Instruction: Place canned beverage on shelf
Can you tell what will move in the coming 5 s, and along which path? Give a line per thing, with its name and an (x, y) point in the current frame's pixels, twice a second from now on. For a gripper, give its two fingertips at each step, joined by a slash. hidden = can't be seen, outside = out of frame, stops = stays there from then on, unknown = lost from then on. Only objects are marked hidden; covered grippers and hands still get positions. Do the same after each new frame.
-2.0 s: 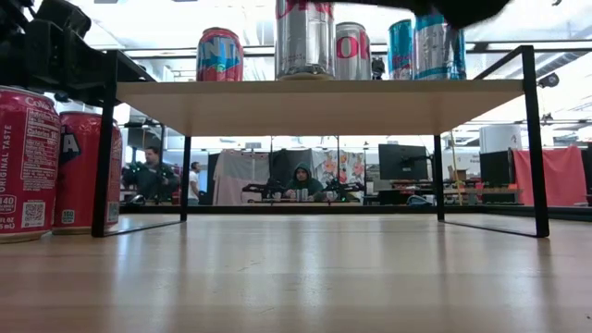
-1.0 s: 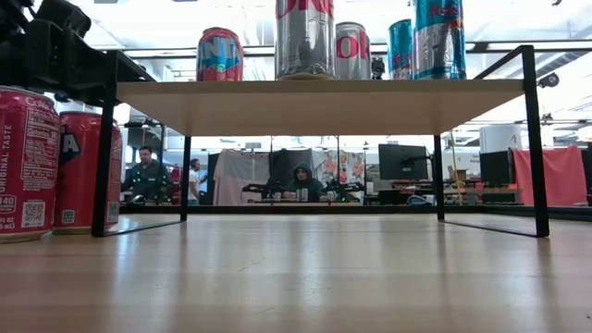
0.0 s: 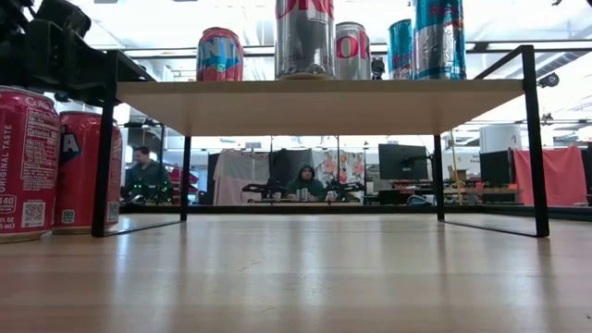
robot's right gripper: outside outside/(328, 6) outside/(328, 9) outside/(325, 18) outside/(329, 8) outside/(320, 10) outside/(275, 19) outside outside/(326, 7) outside outside/(374, 34)

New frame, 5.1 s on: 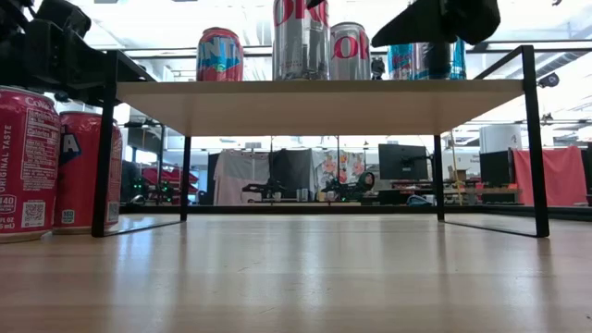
robot's right gripper: outside/(374, 35) outside/(353, 35) (283, 21)/(338, 52) (282, 23)/(337, 52) (277, 23)/(331, 52) (277, 24)/(331, 50) (277, 35)/(330, 57) (273, 49)/(325, 66) (274, 52)/(318, 68) (272, 51)/(311, 67) (275, 33)/(316, 52)

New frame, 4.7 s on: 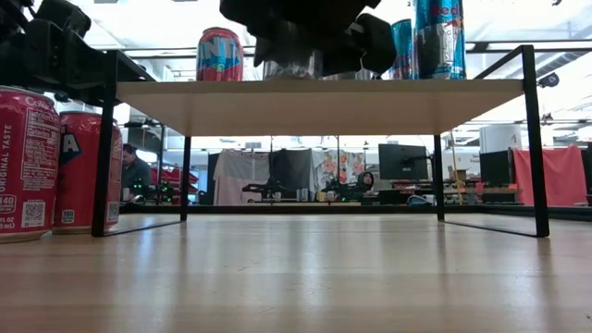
silver Diet Coke can: (294, 28) (307, 21) (319, 20) (320, 23) (319, 24) (317, 24) (325, 21) (349, 13) (374, 4) (355, 14) (344, 21)
silver Diet Coke can: (351, 60) (351, 60) (351, 60) (351, 60) (351, 60) (351, 60) (357, 57) (374, 50) (391, 42) (381, 50) (373, 56)
red and blue Fanta can: (219, 64) (219, 64) (219, 64) (219, 64) (219, 64) (219, 64) (223, 61) (233, 53) (243, 46) (240, 54) (236, 59)
blue Red Bull can: (438, 24) (438, 24) (438, 24) (438, 24) (438, 24) (438, 24) (449, 21) (475, 15) (502, 8) (481, 16) (467, 22)
blue Red Bull can: (406, 60) (406, 60) (406, 60) (406, 60) (406, 60) (406, 60) (413, 58) (430, 53) (447, 48) (435, 53) (426, 57)
wooden shelf with black metal frame: (319, 113) (319, 113) (319, 113) (319, 113) (319, 113) (319, 113) (325, 111) (341, 106) (356, 102) (347, 108) (339, 112)
robot's right gripper: (271, 45)/(310, 64) (281, 29)/(322, 49) (290, 34)/(331, 53) (291, 40)/(335, 58) (287, 43)/(337, 62) (285, 40)/(338, 62) (343, 25)/(400, 57) (433, 74)/(515, 94) (426, 46)/(502, 74) (389, 59)/(460, 85) (377, 65)/(444, 89)

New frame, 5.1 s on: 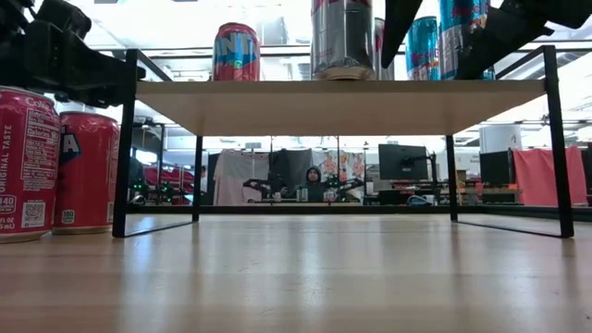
blue Red Bull can: (465, 23) (464, 24) (462, 26) (462, 26) (462, 26) (462, 26) (462, 26) (462, 26) (455, 34) stops
blue Red Bull can: (425, 57) (423, 58) (423, 58) (423, 58) (423, 58) (423, 58) (423, 58) (423, 58) (414, 65) stops
robot's right gripper: (376, 65)/(443, 89) (370, 63)/(435, 87) (372, 43)/(439, 68) (438, 1)/(521, 32) outside outside outside outside/(500, 37) outside/(526, 72) outside/(551, 94) outside/(549, 109)

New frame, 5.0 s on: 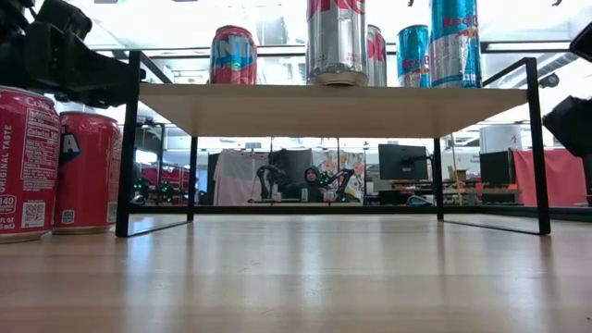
robot's left gripper: (161, 88)/(147, 76) (161, 89)/(147, 76) (161, 89)/(147, 76) (161, 88)/(147, 76) (161, 88)/(147, 76) (161, 85)/(149, 80) (157, 7)/outside (128, 48)/outside (147, 46)/(162, 3) outside outside
robot's right gripper: outside/(549, 109) (569, 62)/(522, 121) stops

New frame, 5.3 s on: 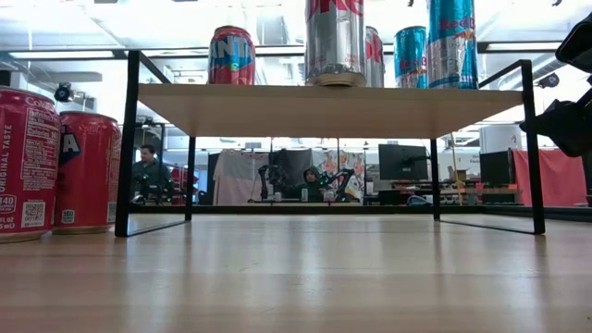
silver Diet Coke can: (335, 31) (335, 31) (335, 31) (335, 31) (332, 33) (329, 34) (330, 34) (330, 34) (328, 35) (324, 38) (324, 38)
robot's left gripper: outside outside (148, 27)/outside (128, 76)/(206, 73) (146, 85)/(217, 84) (157, 87)/(225, 87) (161, 88)/(228, 88) (157, 98)/(231, 94) (166, 105)/(236, 102) (169, 108)/(240, 105) (187, 47)/(264, 15)

